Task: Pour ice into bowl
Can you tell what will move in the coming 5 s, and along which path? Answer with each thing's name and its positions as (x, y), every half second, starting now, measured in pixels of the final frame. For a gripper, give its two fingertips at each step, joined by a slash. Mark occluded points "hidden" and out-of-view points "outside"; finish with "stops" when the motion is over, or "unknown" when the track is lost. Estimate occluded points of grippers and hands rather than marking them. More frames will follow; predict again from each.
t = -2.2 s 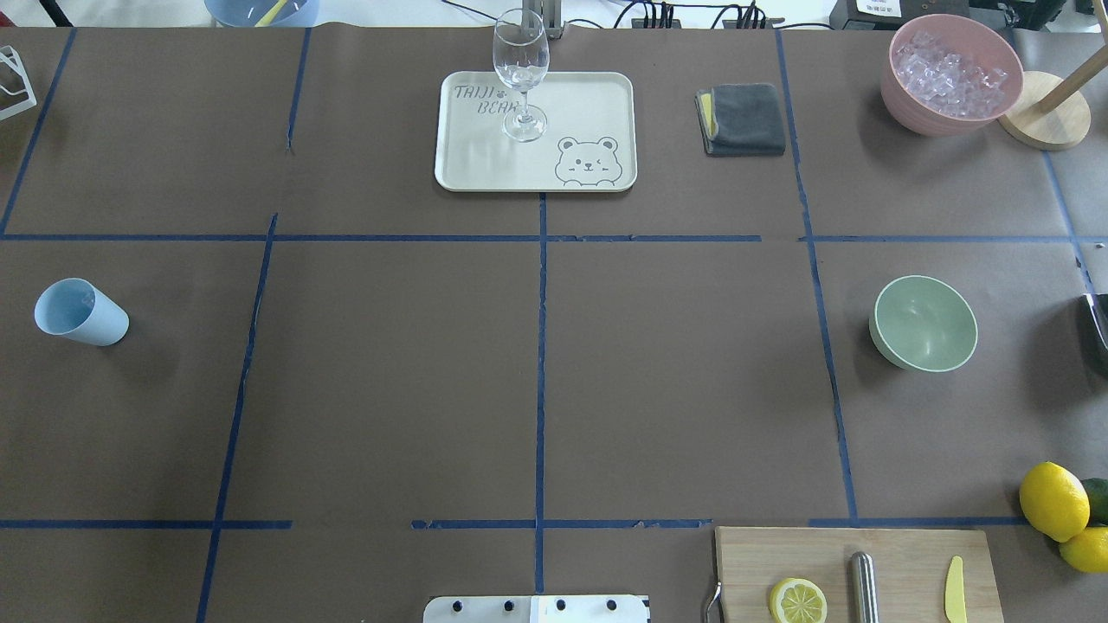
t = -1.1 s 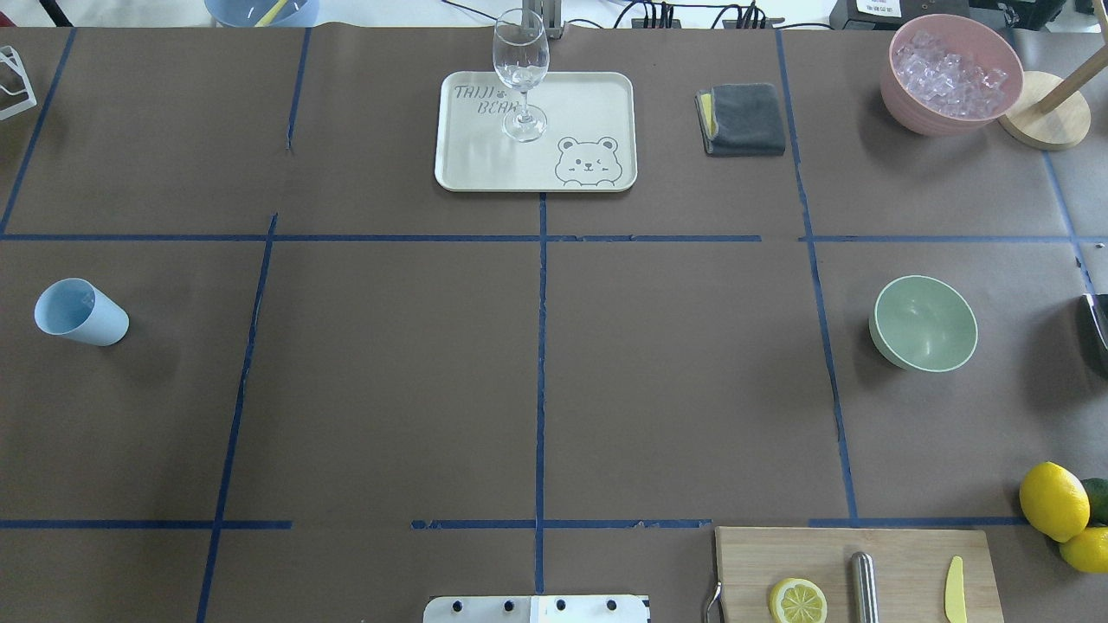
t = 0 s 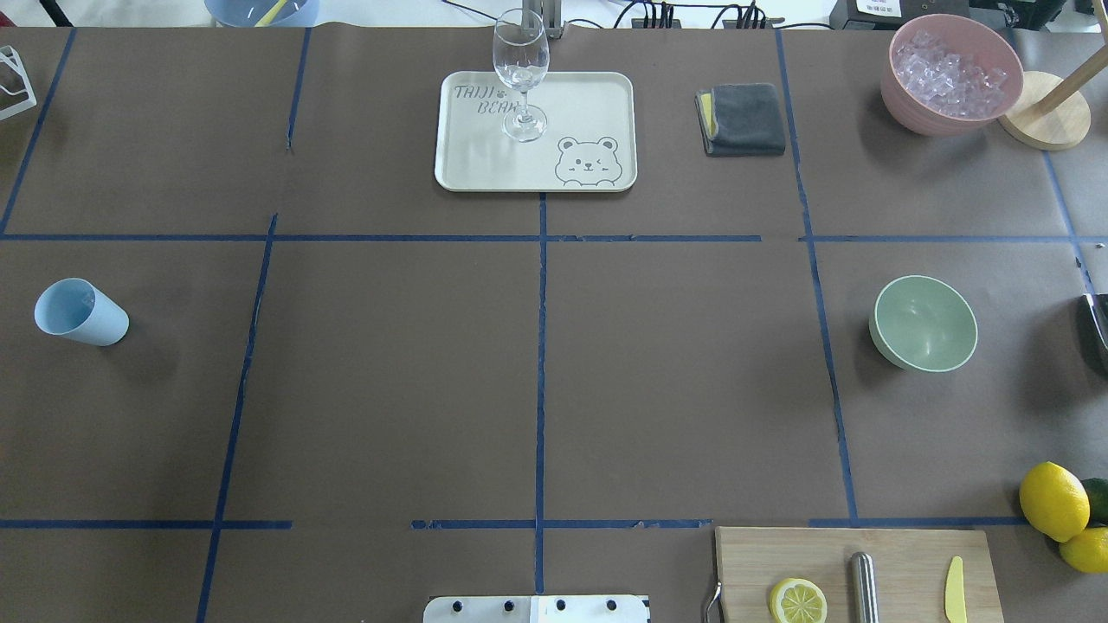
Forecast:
green bowl: (923, 324) (923, 324) (923, 324) (923, 324) (923, 324) (848, 296) (765, 265) (651, 271) (478, 301) (425, 315) (403, 324)
robot's right gripper: outside (1016, 262)/(1069, 241) (943, 301)/(994, 287) (938, 313)/(986, 300) (955, 312)/(961, 310) (924, 292)/(927, 291) (795, 259)/(798, 259) (644, 278)/(647, 278) (516, 307)/(520, 307) (453, 323)/(456, 324) (430, 314)/(467, 317)

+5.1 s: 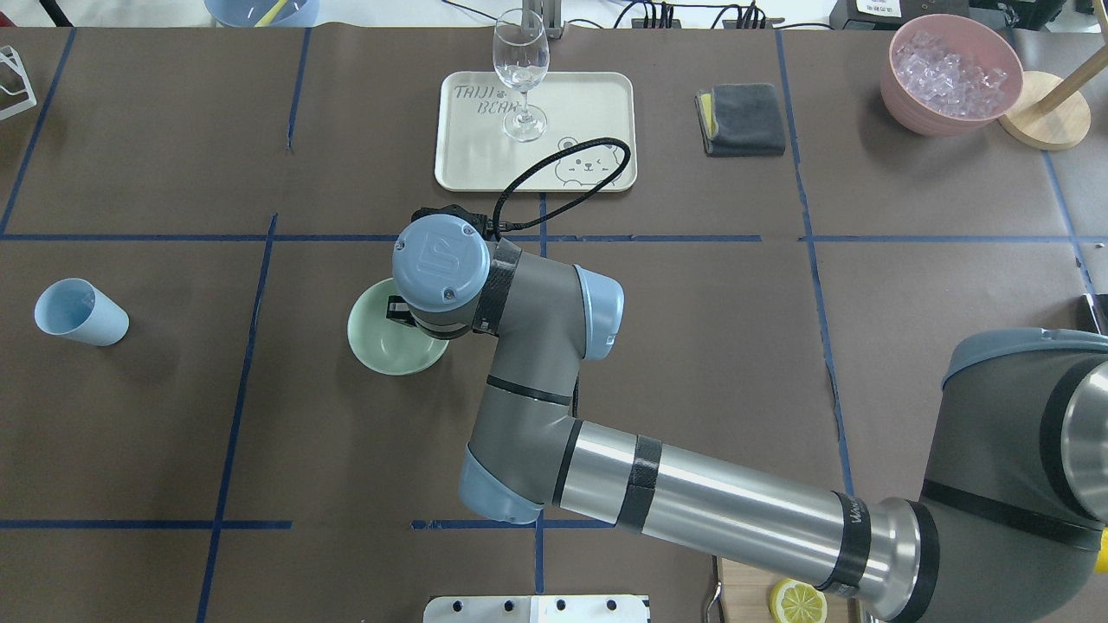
robot's left gripper: outside outside outside outside outside outside outside/(36, 223) (7, 265)/(79, 277) (13, 306)/(83, 309) (17, 320)/(87, 322) (45, 321)/(112, 323)
robot's right gripper: (429, 306)/(470, 310) (495, 219)/(565, 221) (732, 157)/(799, 142) (1015, 154)/(1073, 124) outside outside outside stops

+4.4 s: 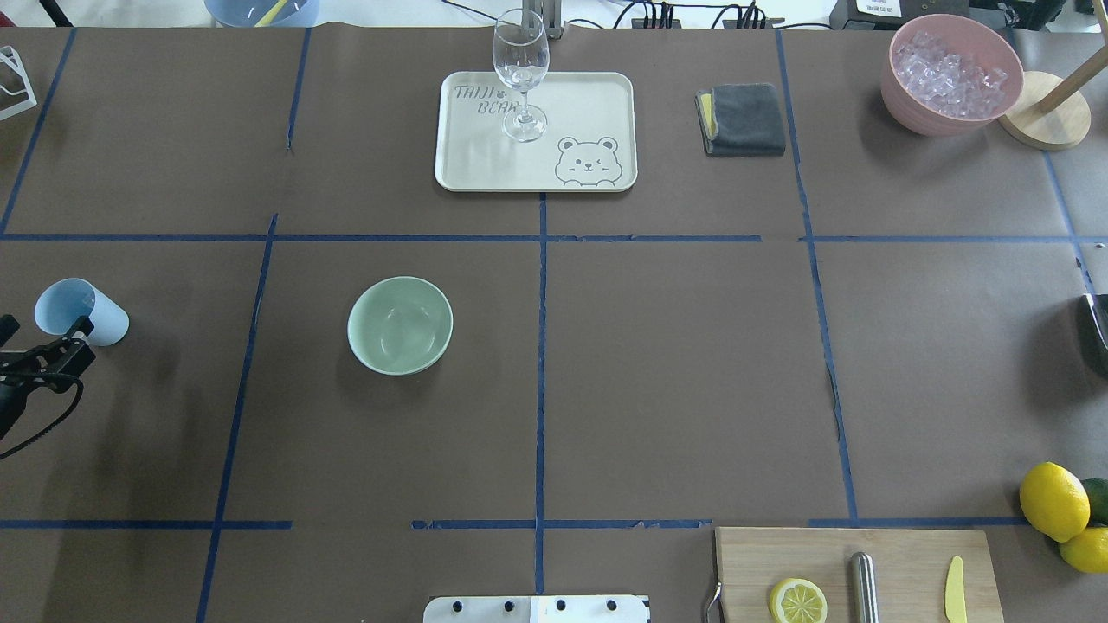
light blue cup: (81, 311) (81, 311) (81, 311) (71, 308) (69, 300) (76, 297) (92, 287) (143, 272) (190, 255) (254, 246) (309, 240)
small batch of ice cubes: hidden hidden hidden hidden hidden hidden hidden hidden (193, 260) (256, 249) (308, 239)
robot's left gripper: (15, 318)/(85, 320) (37, 321)/(105, 323) (61, 321)/(127, 322) (41, 305)/(107, 302) (62, 299)/(127, 295) (71, 297)/(132, 293) (94, 288)/(139, 287) (144, 268)/(191, 279) (186, 240)/(235, 264) (241, 220)/(287, 250) (282, 207)/(318, 240)

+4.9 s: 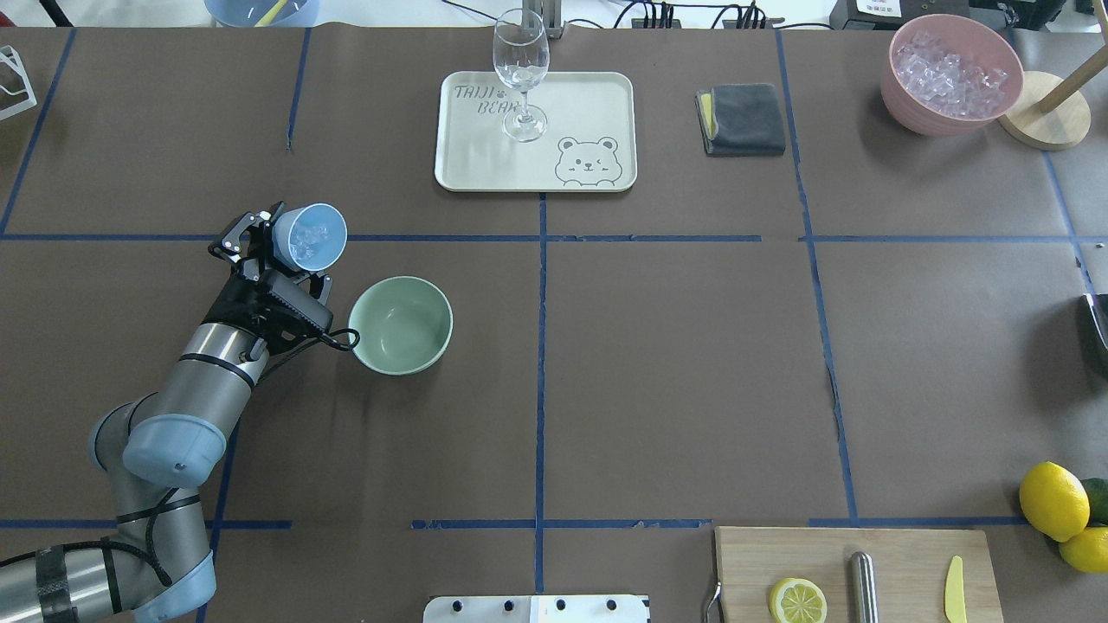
light blue cup: (308, 239) (315, 248) (322, 256) (321, 255) (324, 265) (322, 273) (322, 277) (325, 273) (335, 270) (348, 277) (322, 277)
small batch of ice cubes: (308, 239) hidden hidden hidden hidden (409, 331) stops
robot's left gripper: (280, 208)/(318, 240) (295, 217)/(323, 251) (298, 216)/(317, 249) (301, 210)/(310, 242) (311, 224)/(311, 252) (316, 234)/(311, 260) (317, 240)/(311, 264) (315, 231)/(314, 257) (315, 226)/(341, 259) (338, 246)/(387, 280) (331, 262)/(377, 285)

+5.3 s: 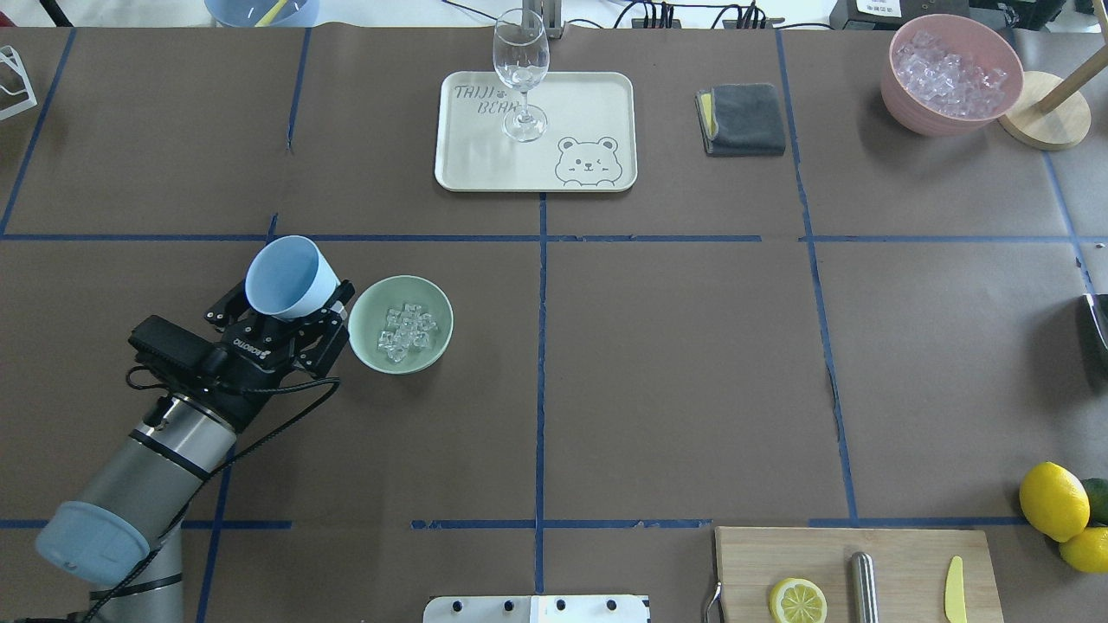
light blue cup: (293, 279) (101, 287) (25, 294) (29, 296) (58, 298) (70, 302) (76, 308) (80, 311) (83, 316) stops
robot's left gripper: (256, 268)/(301, 287) (101, 281)/(147, 292) (30, 287)/(76, 293) (38, 291)/(83, 292) (67, 293)/(111, 293) (76, 300)/(120, 300) (81, 304)/(125, 305) (76, 308)/(134, 309) (65, 297)/(126, 297) (18, 252)/(84, 251) (10, 225)/(78, 227)

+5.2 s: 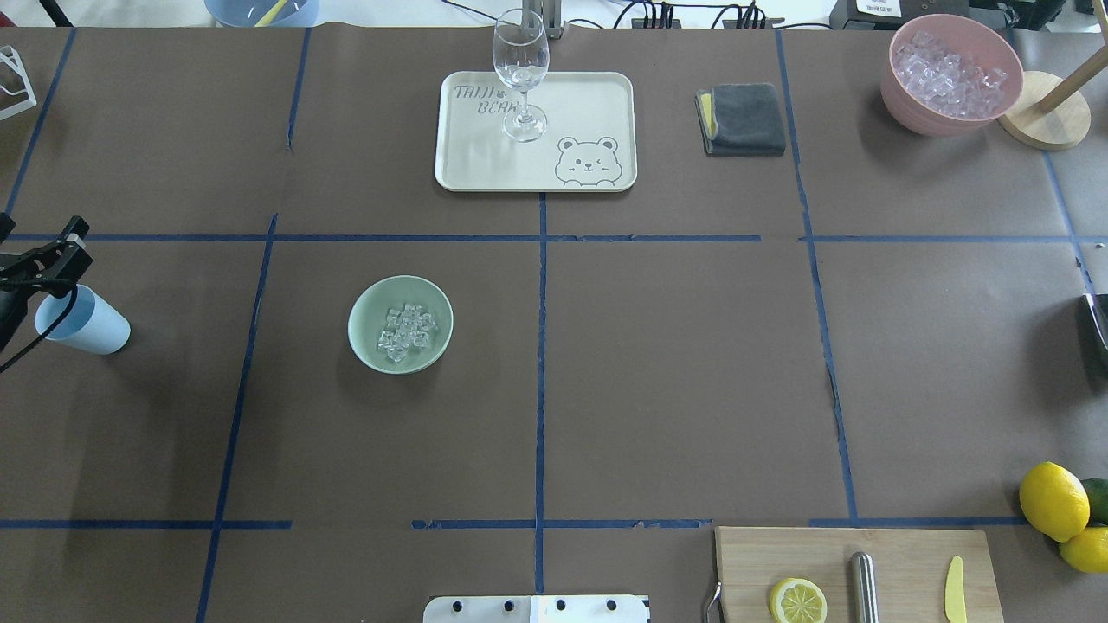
robot's left gripper: (2, 202)/(74, 211) outside outside outside outside stops
robot's right gripper: outside outside outside outside (1100, 163)/outside (843, 179)/(901, 163) (591, 221)/(657, 212) (433, 271)/(502, 267) (421, 319)/(478, 316) (437, 324)/(457, 323) (446, 311)/(449, 310)

